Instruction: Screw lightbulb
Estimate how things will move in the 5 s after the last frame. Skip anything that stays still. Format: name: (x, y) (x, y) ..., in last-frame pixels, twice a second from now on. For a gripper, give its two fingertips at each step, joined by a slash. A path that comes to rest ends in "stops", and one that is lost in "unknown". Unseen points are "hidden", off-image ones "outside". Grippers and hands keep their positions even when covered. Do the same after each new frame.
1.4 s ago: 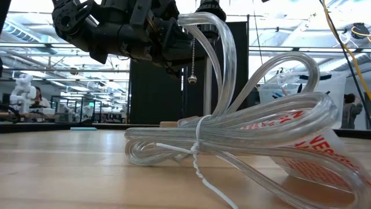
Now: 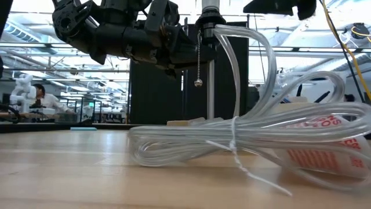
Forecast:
table lamp with wooden base: (210, 92) (210, 92) (210, 92) (210, 92) (210, 91) (210, 91) (209, 90) (206, 86) (203, 85) stops
bundled clear power cord: (255, 127) (256, 127) (256, 127) (256, 127) (256, 127) (256, 126) (254, 126) (249, 124) (246, 123) stops
left gripper: (215, 53)/(213, 58) (215, 53)/(213, 58) (216, 53)/(213, 59) (216, 53)/(213, 58) (215, 52)/(213, 57) (214, 50)/(212, 55) (214, 48)/(211, 53) (212, 45)/(210, 51) (210, 42)/(208, 49) stops
right gripper: (243, 10)/(249, 2) (228, 8)/(234, 1) (213, 6)/(218, 0) (201, 5)/(208, 0) (192, 3)/(204, 0) (187, 1)/(203, 0) (188, 0)/(203, 0) outside outside outside outside

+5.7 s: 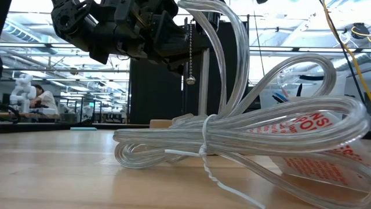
table lamp with wooden base: (203, 87) (209, 90) (210, 91) (210, 92) (210, 92) (210, 92) (210, 91) (210, 91) (210, 90) (208, 90) (206, 89)
bundled clear power cord: (246, 123) (251, 126) (254, 127) stops
left gripper: (209, 42)/(207, 49) (215, 48)/(212, 54) (216, 51)/(214, 57) (216, 52)/(214, 57) (216, 52)/(214, 57) (216, 51)/(214, 56) (216, 50)/(213, 55) (215, 49)/(213, 54) (215, 47)/(212, 54) (213, 47)/(211, 53) (212, 46)/(209, 53)
right gripper: outside outside (228, 2)/(238, 0) (212, 8)/(217, 0) (198, 8)/(206, 0) (191, 5)/(204, 0) (186, 2)/(203, 0) (185, 0)/(202, 0) outside outside outside

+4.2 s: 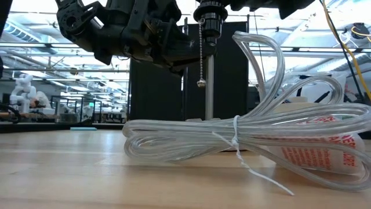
bundled clear power cord: (256, 127) (256, 127) (255, 128) (255, 128) (255, 128) (255, 128) (256, 128) (255, 128) (280, 125) stops
left gripper: (214, 47)/(212, 53) (213, 47)/(210, 53) (211, 46)/(208, 53) (209, 46)/(207, 53) (210, 46)/(208, 53) (211, 46)/(208, 53) (213, 47)/(210, 53) (217, 53)/(214, 58) (214, 58)/(212, 64) (214, 58)/(211, 65) (211, 57)/(211, 65)
right gripper: outside outside outside outside outside (271, 23)/(277, 8) (248, 2)/(258, 0) (224, 10)/(235, 5) (216, 8)/(223, 0) (202, 7)/(210, 1) (193, 4)/(202, 2)

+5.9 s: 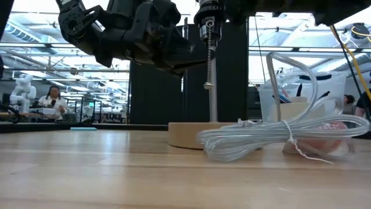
table lamp with wooden base: (213, 91) (210, 90) (203, 86) (201, 84) (198, 86) (199, 89) (199, 89) (201, 89) (209, 91) (212, 92) (212, 93)
bundled clear power cord: (288, 125) (289, 125) (290, 124) (295, 124) (297, 124) (297, 124) (297, 124) (297, 124) (296, 126) (292, 127) (286, 126)
left gripper: (194, 46)/(210, 60) (194, 44)/(208, 57) (207, 45)/(205, 52) (206, 40)/(203, 49) (204, 39)/(201, 49) (203, 39)/(201, 50) (203, 39)/(201, 50) (205, 40)/(202, 50) (197, 41)/(208, 55) (200, 48)/(212, 60) (212, 59)/(213, 65)
right gripper: (196, 0)/(208, 0) outside outside outside outside outside outside outside outside outside (221, 2)/(229, 0)

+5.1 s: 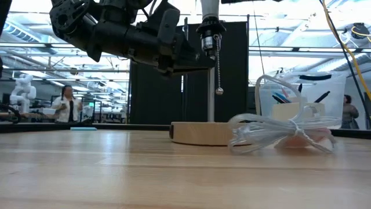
table lamp with wooden base: (212, 93) (211, 93) (211, 93) (212, 92) (216, 90) (216, 88) (212, 87) (206, 80) (201, 76) (204, 83) (205, 82)
bundled clear power cord: (285, 125) (286, 125) (287, 124) (290, 124) (296, 123) (301, 122) (305, 122) (309, 121) (311, 121) (311, 122) (307, 122)
left gripper: (214, 62)/(213, 66) (213, 62)/(212, 67) (213, 62)/(212, 67) (213, 60)/(212, 65) (215, 54)/(213, 60) (214, 50)/(212, 57) (211, 48)/(209, 55) (206, 46)/(204, 54) (192, 65)/(199, 75) (181, 94)/(203, 104) (190, 92)/(213, 101)
right gripper: (221, 2)/(229, 0) (207, 6)/(217, 2) (194, 9)/(206, 4) (186, 12)/(199, 5) outside outside outside outside outside outside (174, 5)/(189, 0)

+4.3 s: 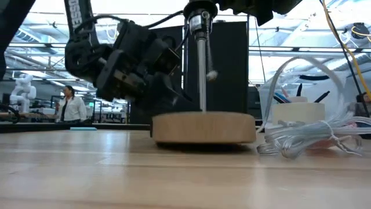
table lamp with wooden base: (203, 83) (205, 82) (207, 83) (211, 84) (214, 86) (214, 91) (214, 91) (218, 91) (221, 90) stops
white lightbulb: hidden hidden hidden hidden (206, 0) (215, 1) (214, 1) (221, 1) stops
bundled clear power cord: (313, 122) (309, 122) (305, 123) (299, 123) (294, 123) (294, 124) (294, 124) (297, 124) stops
left gripper: (177, 95)/(198, 106) (186, 93)/(209, 102) (192, 88)/(215, 98) (191, 79)/(213, 91) (190, 70)/(212, 85) (177, 47)/(199, 53) (181, 31)/(206, 41) (222, 36)/(219, 46) (223, 26)/(219, 41) (224, 28)/(219, 42) (223, 32)/(220, 45)
right gripper: outside outside (178, 4)/(192, 0) (185, 2)/(199, 0) (193, 0)/(206, 0) (212, 2)/(219, 0) (212, 0)/(220, 0) (219, 0)/(226, 0) (219, 0)/(227, 0) (232, 4)/(241, 2) (248, 9)/(258, 6)

